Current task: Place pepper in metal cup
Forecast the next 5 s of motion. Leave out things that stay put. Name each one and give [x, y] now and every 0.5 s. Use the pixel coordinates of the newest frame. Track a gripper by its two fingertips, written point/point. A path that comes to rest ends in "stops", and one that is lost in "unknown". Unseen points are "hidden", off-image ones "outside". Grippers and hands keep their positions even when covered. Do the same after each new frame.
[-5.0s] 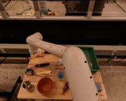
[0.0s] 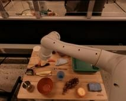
red chili pepper: [46, 61] [46, 63] [45, 64] [44, 65] [44, 66] [43, 67] [43, 68] [42, 69] [42, 71] [41, 72] [41, 73]
robot's right gripper: [40, 62]/[40, 61] [41, 65]/[40, 62] [41, 66]/[40, 64] [42, 69]/[39, 64] [40, 69]/[38, 66] [39, 71]/[38, 69] [37, 72]/[37, 71] [37, 72]/[36, 72] [36, 74]/[35, 73] [35, 75]/[34, 74] [35, 75]/[34, 74]

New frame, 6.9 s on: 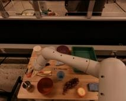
red chili pepper: [34, 73] [32, 74] [29, 74] [29, 74] [28, 75] [28, 76] [28, 76] [29, 76] [29, 76] [26, 75] [17, 79]
robot's right gripper: [29, 74]/[28, 73] [27, 76]/[26, 75] [24, 75]/[23, 74] [21, 75]/[21, 74] [21, 76]/[20, 75] [20, 78]/[20, 77] [22, 77]/[21, 76] [23, 76]/[23, 75] [23, 76]/[23, 75] [22, 75]/[21, 74] [11, 79]/[11, 78]

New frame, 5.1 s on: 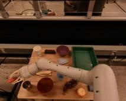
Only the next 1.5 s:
red chili pepper: [15, 80] [15, 82] [17, 83] [19, 83]
robot's right gripper: [10, 80]/[9, 78] [10, 83]/[10, 81] [13, 84]/[12, 83] [15, 83]/[14, 82]

